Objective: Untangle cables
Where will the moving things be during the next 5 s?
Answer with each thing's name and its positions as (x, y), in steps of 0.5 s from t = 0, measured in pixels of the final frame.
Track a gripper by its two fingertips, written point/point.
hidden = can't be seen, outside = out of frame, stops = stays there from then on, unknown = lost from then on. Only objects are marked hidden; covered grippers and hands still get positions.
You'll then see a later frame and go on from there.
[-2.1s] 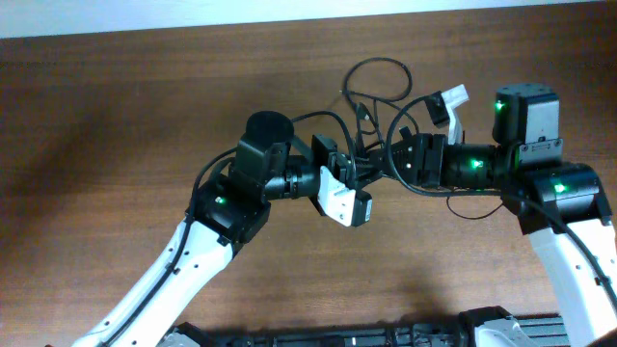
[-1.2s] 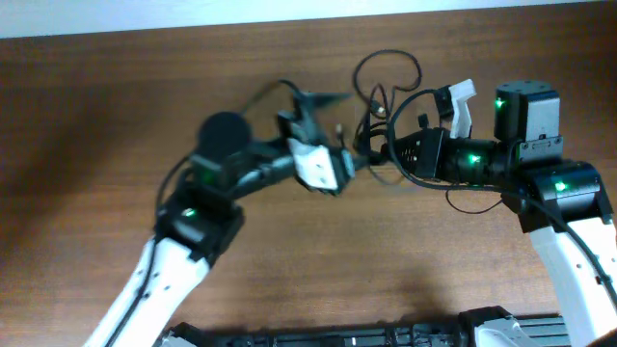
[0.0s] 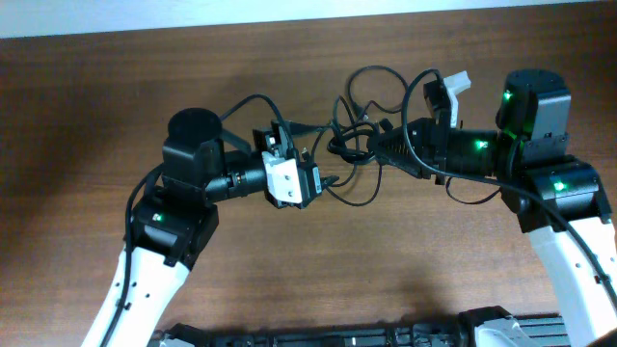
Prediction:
long thin black cable: (353, 156) (353, 163) (353, 167) (354, 164) (355, 162) (352, 160) (348, 161) (355, 148) (356, 147) (357, 145) (362, 145)
short thin black cable: (345, 156) (342, 161) (340, 164) (340, 165) (341, 166) (337, 166) (333, 169) (345, 162) (346, 165) (347, 168) (351, 170)
robot's left gripper: (328, 129)/(335, 176) (342, 148)/(342, 148) (326, 127)/(326, 127) (336, 133)/(336, 133) (357, 130)/(357, 130) (351, 127)/(351, 127) (352, 136)/(352, 136) (360, 114)/(360, 114) (357, 116)/(357, 116) (370, 113)/(370, 113) (383, 120)/(383, 120)
robot's right gripper: (370, 145)/(370, 145) (370, 144)/(370, 144) (367, 126)/(384, 139) (371, 132)/(393, 151) (376, 134)/(397, 152) (374, 139)/(393, 153) (375, 126)/(391, 138) (380, 136)/(398, 149) (375, 99)/(387, 109) (379, 103)/(381, 104) (375, 103)/(386, 114)

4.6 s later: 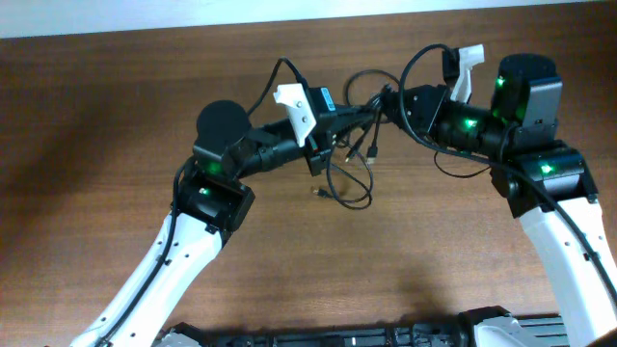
long thin black cable: (357, 145) (363, 145) (369, 145) (368, 145) (356, 142) (350, 144) (347, 145) (345, 145) (342, 145) (344, 146) (346, 148)
short thin black cable: (347, 169) (351, 171) (355, 173) (357, 172) (344, 168) (334, 169) (329, 167) (326, 163) stops
robot's left gripper: (371, 113)/(371, 113) (383, 120)/(383, 120) (375, 122)/(378, 128) (346, 98)/(380, 136) (364, 111)/(364, 111) (350, 107)/(350, 107) (369, 112)/(369, 112) (334, 71)/(334, 71) (346, 88)/(346, 88) (358, 107)/(358, 107) (357, 104)/(357, 104)
robot's right gripper: (378, 102)/(382, 106) (376, 107)/(384, 114) (382, 111)/(382, 112) (378, 112)/(378, 112) (371, 114)/(372, 114) (376, 116)/(400, 118) (393, 120)/(414, 133) (362, 148)/(385, 155) (363, 132)/(386, 136) (370, 121)/(409, 122) (376, 139)/(412, 129)

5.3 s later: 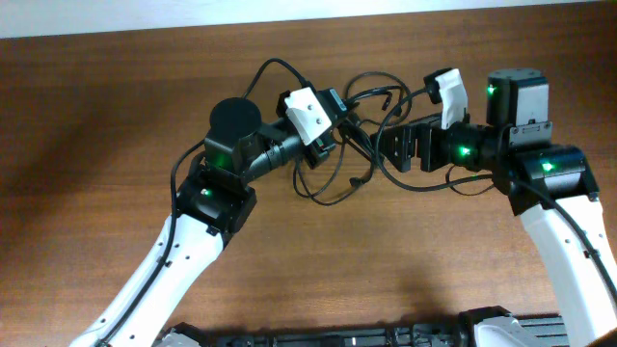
thick black cable: (371, 118) (371, 118) (369, 118) (362, 127) (362, 127) (370, 130) (373, 128) (376, 129) (379, 134) (368, 130) (348, 120)
long thin black cable: (347, 149) (349, 149) (347, 149) (343, 169) (343, 170) (367, 177) (364, 173) (367, 175) (366, 182) (344, 177) (310, 164)
short thin black cable: (323, 159) (324, 154) (326, 162) (318, 168) (320, 169) (336, 174) (329, 168) (329, 164) (328, 169) (315, 160) (294, 141)
robot's left gripper: (356, 103)/(356, 103) (356, 102)/(356, 102) (357, 102)/(357, 102) (323, 87)/(364, 122) (315, 109)/(356, 137) (354, 134)/(355, 134) (347, 131)/(348, 131) (356, 123)/(357, 124) (371, 137)/(371, 137) (354, 132)/(354, 132) (294, 20)/(297, 22)
robot's right gripper: (373, 139)/(407, 127) (367, 142)/(397, 127) (369, 141)/(376, 136) (373, 140)/(374, 140) (372, 141)/(372, 141) (370, 141)/(370, 141) (371, 128)/(399, 120) (373, 137)/(401, 128) (387, 129)/(419, 122) (432, 130)/(469, 140) (406, 137)/(439, 142)

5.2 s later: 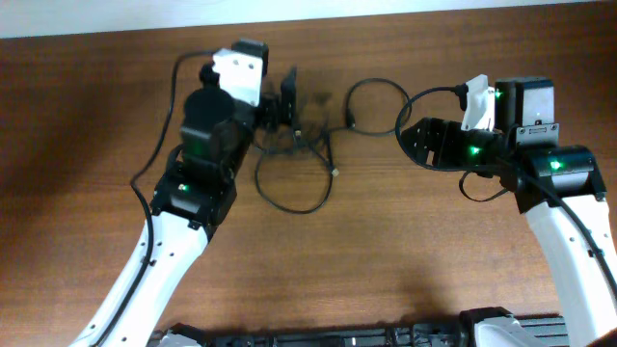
thick black cable: (339, 116) (329, 117) (319, 118) (322, 115) (377, 117) (419, 133) (414, 162) (411, 161) (409, 137) (416, 96) (436, 94)
long thin black cable: (297, 159) (294, 164) (293, 169) (297, 170) (331, 169) (364, 168) (364, 168) (364, 168) (367, 166) (371, 164) (374, 165)
short thin black cable: (285, 133) (279, 134) (274, 135) (275, 135) (306, 139) (337, 143) (337, 143) (337, 143) (339, 143) (343, 145) (348, 147)
robot's left gripper: (238, 57)/(292, 70) (183, 141)/(235, 133) (175, 145)/(227, 135) stops
robot's right gripper: (403, 136)/(441, 143) (362, 124)/(395, 130) (284, 139)/(299, 136) (358, 69)/(358, 69) (572, 14)/(573, 14) (562, 90)/(563, 90) (487, 136)/(520, 168) (407, 176)/(445, 195) (435, 138)/(435, 138) outside outside

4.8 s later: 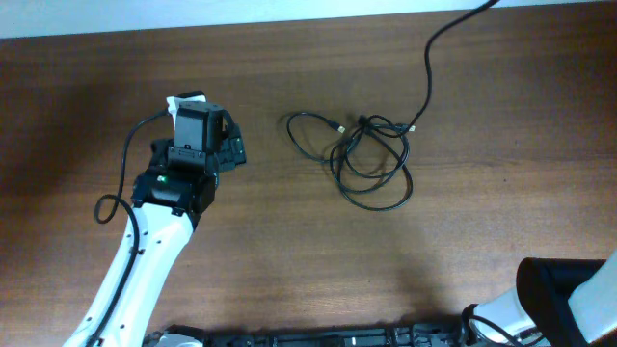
thick black cable: (418, 85) (457, 110) (479, 140) (510, 164) (541, 188) (555, 200) (555, 200) (555, 200) (555, 200) (555, 200) (546, 193)
robot's right gripper: outside outside outside outside outside outside (569, 92)/outside (510, 189)/(555, 219) (510, 198)/(542, 236) (505, 223)/(521, 258) (524, 234)/(524, 234)

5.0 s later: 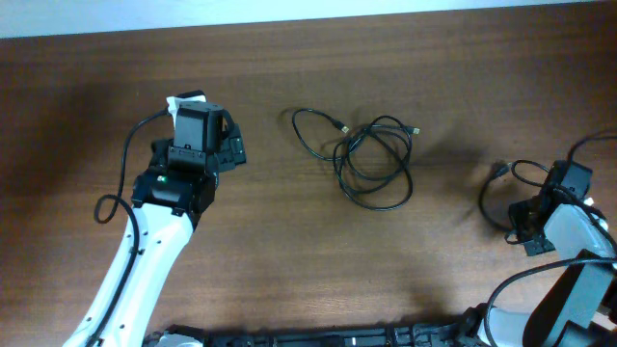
thick black cable: (546, 193) (598, 198) stops
long thin black cable: (374, 165) (374, 165) (374, 165) (374, 165) (374, 165) (351, 170) (368, 136) (385, 102) (390, 74) (377, 54) (491, 88)
short thin black cable: (350, 147) (350, 147) (350, 147) (350, 147) (350, 147) (335, 145) (341, 145) (347, 146) stops
robot's right gripper: (524, 234)/(524, 234) outside outside (472, 128)/(503, 145) (409, 143)/(441, 153) (377, 153)/(389, 152) (394, 114)/(394, 114) outside (420, 35)/(420, 35) (384, 5)/(384, 5) outside

